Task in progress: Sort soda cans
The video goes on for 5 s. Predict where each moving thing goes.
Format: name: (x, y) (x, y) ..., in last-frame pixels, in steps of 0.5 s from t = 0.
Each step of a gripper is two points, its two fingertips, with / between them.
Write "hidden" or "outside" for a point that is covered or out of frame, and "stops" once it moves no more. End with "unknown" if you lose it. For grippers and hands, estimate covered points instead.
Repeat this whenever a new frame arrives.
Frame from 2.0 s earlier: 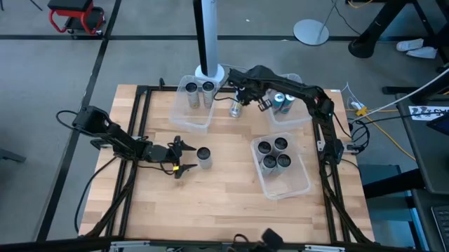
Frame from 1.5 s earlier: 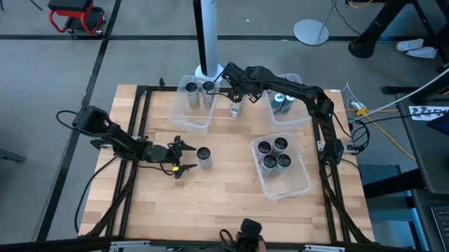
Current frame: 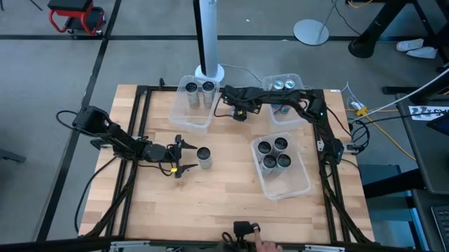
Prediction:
silver can with black top: (236, 106) (241, 99) (241, 101) (236, 131) (222, 168) (213, 171) (203, 174) (196, 171) (192, 153) (193, 107) (197, 96)
robot's left gripper: (198, 150)/(198, 165) (198, 149)/(198, 165) (198, 149)/(198, 165) (196, 146)/(196, 161) (194, 146)/(191, 160) (196, 151)/(190, 165) (204, 153)/(198, 167) (204, 154)/(199, 166) (192, 128)/(190, 141) (185, 82)/(194, 93) (196, 78)/(205, 87)
robot's right gripper: (247, 105)/(235, 101) (246, 103)/(237, 100) (244, 106)/(234, 103) (240, 131)/(229, 130) (226, 163)/(216, 165) (203, 170)/(195, 176) (198, 167)/(191, 174) (199, 167)/(190, 175) (216, 174)/(204, 184) (241, 174)/(231, 173) (245, 173)/(237, 171)

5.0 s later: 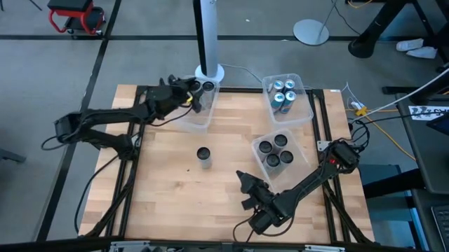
silver can with black top: (197, 96) (200, 103) (201, 108) stops
robot's left gripper: (196, 78)/(205, 87) (204, 86)/(211, 95) (205, 89)/(213, 99) (203, 88)/(212, 99) (199, 104)/(203, 120) (201, 141)/(199, 158) (204, 144)/(203, 160) (206, 146)/(205, 161) (207, 147)/(206, 162) (207, 150)/(206, 162) (204, 148)/(203, 160)

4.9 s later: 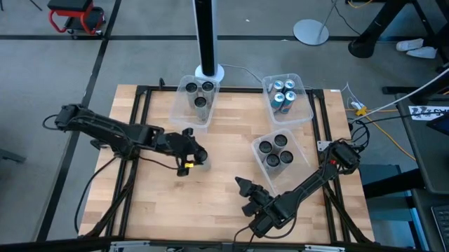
silver can with black top: (201, 109) (201, 109) (201, 109) (201, 109) (201, 109) (199, 109) (198, 109) (198, 109) (198, 109) (195, 109) (185, 107)
silver can with black top: (203, 161) (190, 126) (180, 105) (178, 107) (182, 111) (183, 110) (183, 110) (183, 110) (183, 110) (182, 110) hidden
silver can with black top: (193, 95) (193, 95) (193, 95) (193, 95) (193, 95) (192, 94) (192, 94) (192, 94) (191, 95) (187, 96) (172, 97)
silver can with black top: (208, 94) (208, 94) (208, 94) (208, 94) (208, 94) (207, 94) (207, 94) (207, 94) (207, 94) (201, 94) (183, 93)
clear plastic bin: (194, 104) (194, 104) (194, 104) (194, 104) (194, 104) (193, 103) (192, 103) (192, 103) (192, 103) (189, 104) (180, 104)
robot's left gripper: (205, 150)/(204, 162) (193, 119)/(195, 133) (170, 93)/(178, 105) (175, 99)/(183, 109) (180, 102)/(187, 111) (182, 102)/(189, 112) (180, 98)/(188, 110) (185, 120)/(186, 134) (185, 116)/(186, 129) (186, 125)/(186, 126) (177, 127)/(177, 127)

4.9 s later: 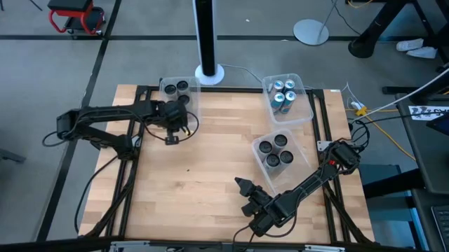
clear plastic bin: (283, 162) (283, 162) (283, 162) (283, 162) (283, 162) (283, 162) (283, 162) (270, 159) (251, 146) (240, 127) (235, 110)
gray can with black top: (264, 152) (264, 152) (264, 152) (264, 152) (264, 152) (264, 152) (264, 152) (251, 151) (235, 139) (227, 119) (227, 101)
gray can with black top: (279, 146) (279, 146) (279, 146) (279, 146) (279, 146) (279, 146) (279, 146) (263, 145) (246, 133) (239, 116) (239, 100)
gray can with black top: (271, 165) (271, 165) (271, 165) (271, 165) (271, 165) (271, 165) (271, 165) (258, 163) (241, 149) (231, 129) (227, 111)
gray can with black top: (284, 162) (284, 162) (284, 162) (284, 162) (284, 162) (284, 162) (284, 162) (270, 158) (253, 144) (243, 126) (239, 111)
robot's left gripper: (180, 127)/(180, 127) (174, 126)/(174, 127) (174, 119)/(174, 129) (177, 112)/(178, 124) (173, 121)/(171, 134) (177, 122)/(176, 135) (181, 124)/(180, 137) stops
robot's right gripper: (243, 183)/(236, 178) (244, 184)/(236, 179) (244, 183)/(236, 179) (242, 180)/(233, 178) (272, 194)/(257, 182) (287, 201)/(275, 184) (298, 198)/(290, 187) (283, 185)/(282, 183) (260, 170)/(258, 168) (242, 148)/(241, 146) (234, 127)/(234, 125)

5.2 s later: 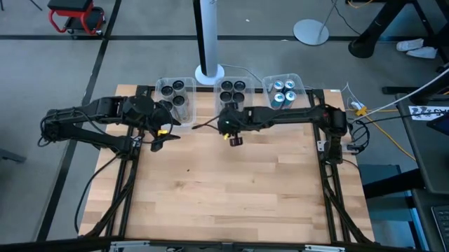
robot's left gripper: (181, 125)/(181, 137) (181, 125)/(181, 136) (181, 125)/(181, 136) (179, 130)/(179, 131) (180, 131)/(180, 131) (182, 140)/(182, 141) (178, 144)/(178, 144) (178, 141)/(178, 142) (178, 138)/(178, 138) stops
robot's right gripper: (226, 125)/(226, 122) (226, 124)/(225, 116) (225, 121)/(222, 111) (240, 143)/(240, 143) (257, 140)/(257, 139) (263, 147)/(263, 146) (271, 146)/(271, 145) (276, 140)/(277, 138) (282, 138)/(283, 137) stops

